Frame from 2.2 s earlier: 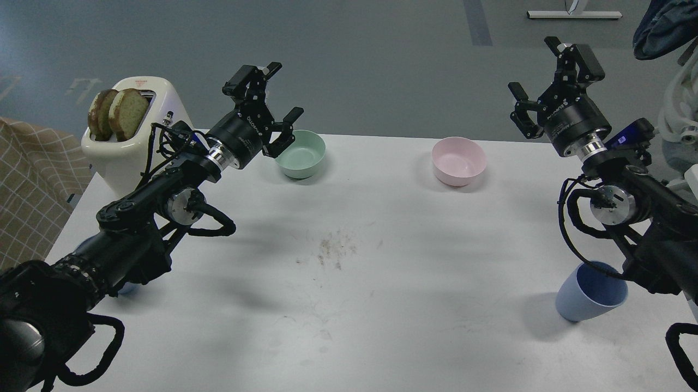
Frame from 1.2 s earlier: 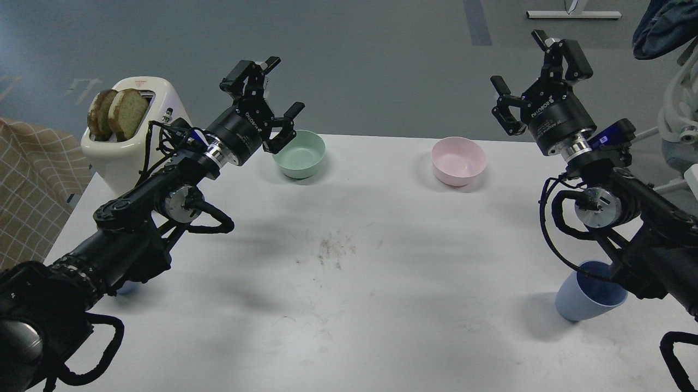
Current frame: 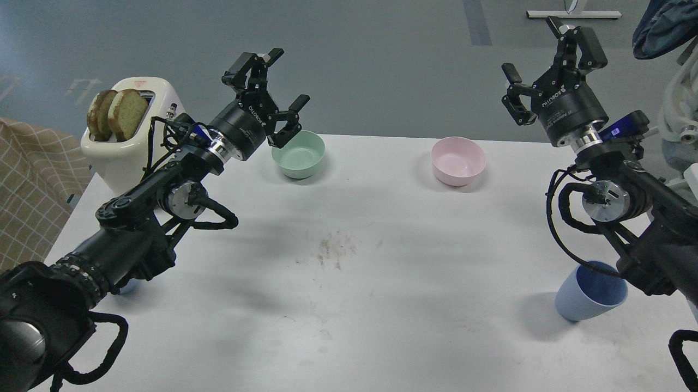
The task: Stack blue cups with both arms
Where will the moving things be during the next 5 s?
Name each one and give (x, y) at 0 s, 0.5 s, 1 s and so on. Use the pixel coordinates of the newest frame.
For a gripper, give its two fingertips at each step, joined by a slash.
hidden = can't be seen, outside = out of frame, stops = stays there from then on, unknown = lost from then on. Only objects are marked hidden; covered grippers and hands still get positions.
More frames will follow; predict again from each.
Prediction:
blue cup: (106, 264) (106, 264) (106, 264) (106, 264) (106, 264) (106, 264) (106, 264) (106, 264) (106, 264) (110, 256) (126, 225)
robot's left gripper: (280, 53)/(305, 95) (281, 53)/(306, 95) (281, 53)/(306, 95) (269, 47)/(293, 90) (249, 40)/(274, 83) (245, 40)/(246, 78) (160, 145)/(130, 142) (109, 235)/(72, 219) (96, 250)/(64, 240) (88, 255)/(88, 255) (105, 217)/(105, 217)
robot's right gripper: (551, 18)/(508, 61) (551, 19)/(508, 62) (550, 20)/(507, 63) (550, 26)/(508, 68) (548, 34)/(507, 75) (549, 34)/(508, 75) (547, 32)/(506, 73) (544, 30)/(502, 72) (538, 33)/(498, 75) (538, 34)/(497, 75) (539, 26)/(498, 68)

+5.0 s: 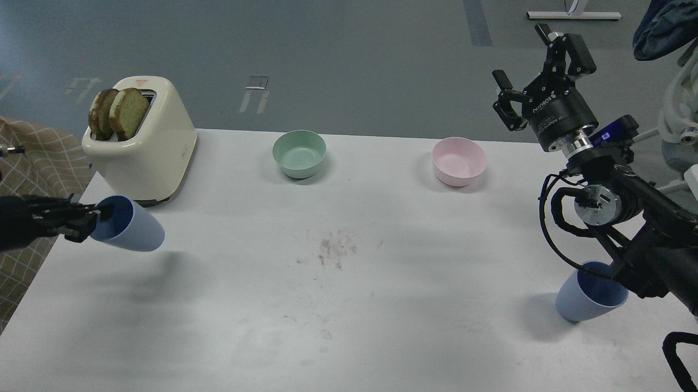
blue cup: (126, 224) (263, 212) (349, 225) (367, 234) (377, 240) stops
robot's left gripper: (107, 215)/(107, 215) (262, 167)/(262, 167) (360, 212)/(360, 212) (377, 216)/(377, 216) (382, 234)/(370, 199) (396, 142)/(369, 116) (350, 18)/(327, 42) (352, 22)/(332, 49) (356, 26)/(337, 53) stops
robot's right gripper: (540, 25)/(498, 67) outside/(483, 4) outside outside outside outside (644, 28)/(641, 70) (629, 221)/(668, 215) (610, 268)/(644, 260) (577, 277)/(608, 268) (587, 286)/(587, 286)

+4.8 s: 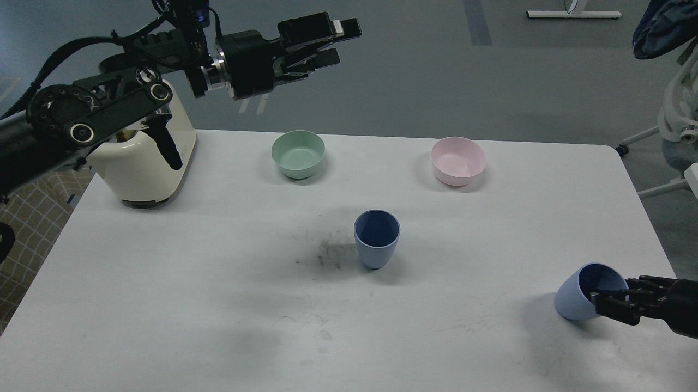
blue cup: (591, 292) (579, 283) (587, 212) (507, 163) (427, 176) (395, 203) (395, 212) (394, 215) (384, 219) (380, 217) (378, 216)
robot's left gripper: (357, 28)/(338, 55) (357, 29)/(339, 56) (361, 30)/(342, 57) (364, 32)/(345, 59) (362, 31)/(342, 58) (360, 32)/(340, 59) (356, 31)/(337, 58) (356, 26)/(337, 54) (354, 27)/(336, 54) (354, 27)/(336, 54) (335, 23)/(318, 53)
robot's right gripper: (585, 286)/(585, 286) (592, 276)/(592, 276) (600, 197)/(600, 197) (525, 154)/(525, 154) (431, 172)/(431, 172) (406, 194)/(406, 194) (405, 202)/(405, 202) (405, 204)/(405, 204) (400, 209)/(406, 200) (401, 191)/(413, 177) (449, 65)/(486, 54)

